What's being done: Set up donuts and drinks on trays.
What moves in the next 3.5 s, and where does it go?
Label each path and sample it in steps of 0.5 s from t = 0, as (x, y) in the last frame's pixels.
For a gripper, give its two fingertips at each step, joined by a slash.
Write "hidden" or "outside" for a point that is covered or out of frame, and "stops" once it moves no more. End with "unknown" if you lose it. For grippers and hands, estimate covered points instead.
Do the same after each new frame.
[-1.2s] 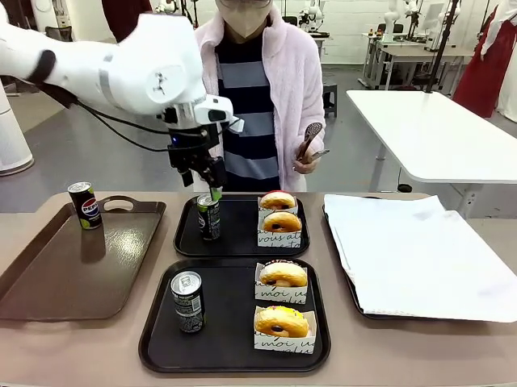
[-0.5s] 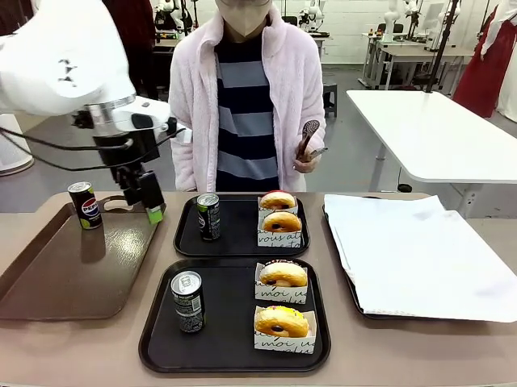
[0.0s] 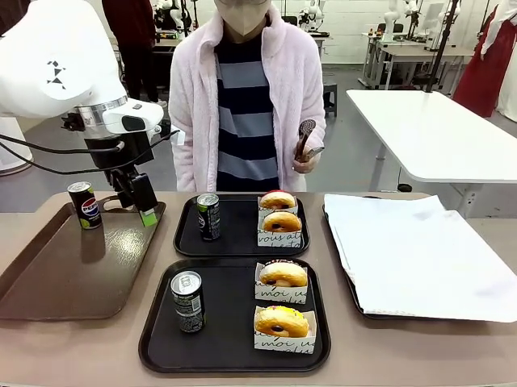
robot's left gripper: (149, 224)/(130, 207) (97, 214)/(66, 204) (34, 221)/outside (37, 219)/outside (9, 189)/outside outside outside outside

